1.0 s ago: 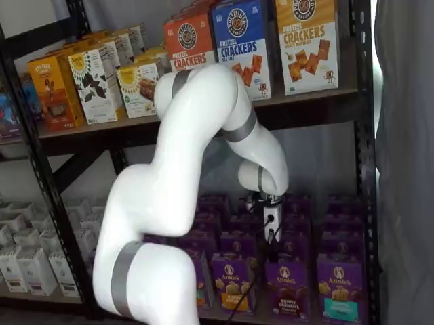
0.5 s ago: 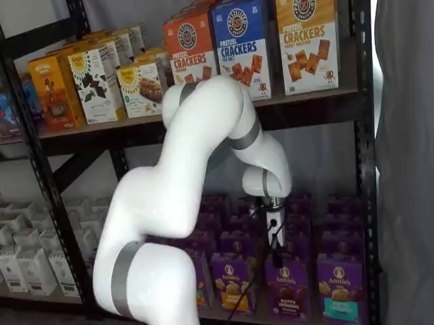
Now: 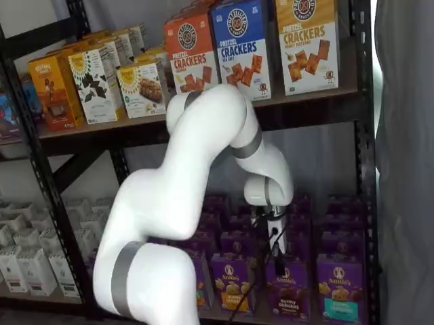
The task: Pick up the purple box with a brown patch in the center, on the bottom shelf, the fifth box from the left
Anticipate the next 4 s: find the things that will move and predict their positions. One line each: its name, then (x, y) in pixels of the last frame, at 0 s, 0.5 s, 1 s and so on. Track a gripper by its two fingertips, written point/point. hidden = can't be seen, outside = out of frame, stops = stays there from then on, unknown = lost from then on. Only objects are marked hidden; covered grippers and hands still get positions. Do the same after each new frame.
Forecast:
purple box with brown patch: (288, 288) (288, 288) (288, 288) (288, 288) (287, 289) (286, 290) (284, 292) (278, 297) (273, 302)
gripper: (280, 271)/(283, 251) (282, 279)/(284, 258) (282, 279)/(284, 263) (282, 279)/(283, 265) (282, 278)/(283, 268) (282, 278)/(282, 270) (279, 278)/(280, 270) (273, 283)/(274, 274) (267, 288)/(268, 279)

